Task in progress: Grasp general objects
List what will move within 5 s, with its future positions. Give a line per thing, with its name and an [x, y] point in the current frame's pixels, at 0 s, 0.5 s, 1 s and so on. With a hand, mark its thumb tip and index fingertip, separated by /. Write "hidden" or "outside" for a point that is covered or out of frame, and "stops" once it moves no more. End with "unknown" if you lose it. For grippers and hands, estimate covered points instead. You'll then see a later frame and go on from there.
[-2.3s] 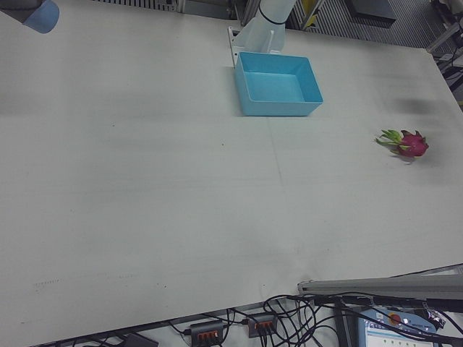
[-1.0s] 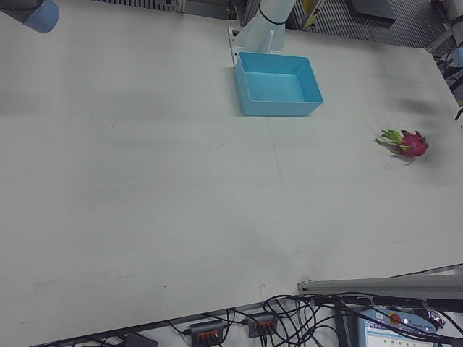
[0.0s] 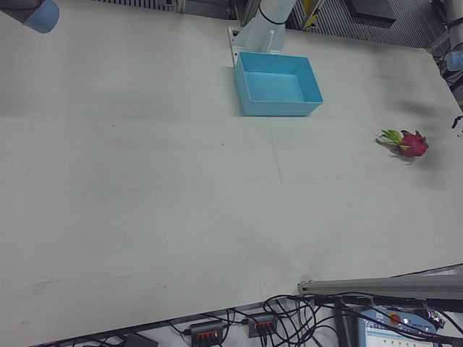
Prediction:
white five-fingered robot hand: [453, 127]/[459, 136] [438, 127]/[442, 135] [427, 127]/[430, 134] [426, 128]/[427, 136] [417, 129]/[418, 138] [408, 129]/[408, 140] [402, 132]/[402, 143] [399, 136]/[399, 146] [400, 136]/[399, 149] [402, 135]/[400, 151] [403, 136]/[401, 152]

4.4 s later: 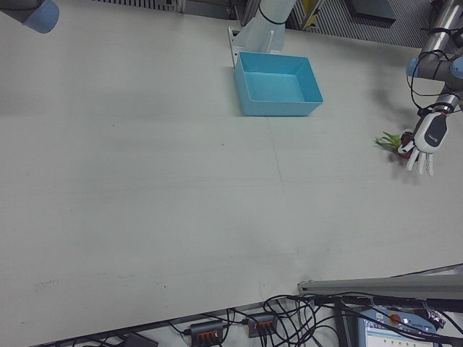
pink dragon fruit with green leaves: [404, 145] [406, 145] [408, 145] [409, 145] [410, 145] [412, 144] [414, 135] [417, 120] [416, 95] [392, 62] [341, 38]
white five-fingered robot hand: [402, 135]/[399, 150] [402, 136]/[401, 152] [403, 137]/[403, 153] [404, 137]/[404, 153] [403, 137]/[407, 152] [403, 135]/[409, 150] [404, 128]/[412, 142] [406, 113]/[417, 126] [409, 84]/[415, 98] [386, 52]/[387, 63] [337, 32]/[333, 37]

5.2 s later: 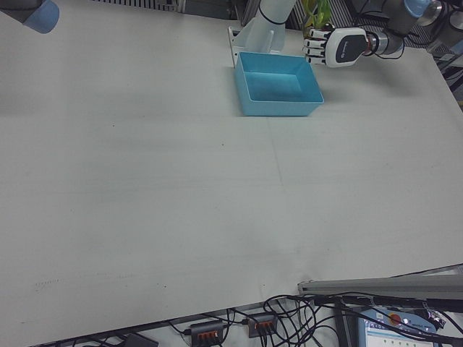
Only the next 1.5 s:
pink dragon fruit with green leaves: [319, 33] [312, 34] [302, 37] [268, 73]
white five-fingered robot hand: [316, 30]/[310, 33] [308, 30]/[293, 36] [301, 30]/[278, 38] [298, 32]/[280, 38]

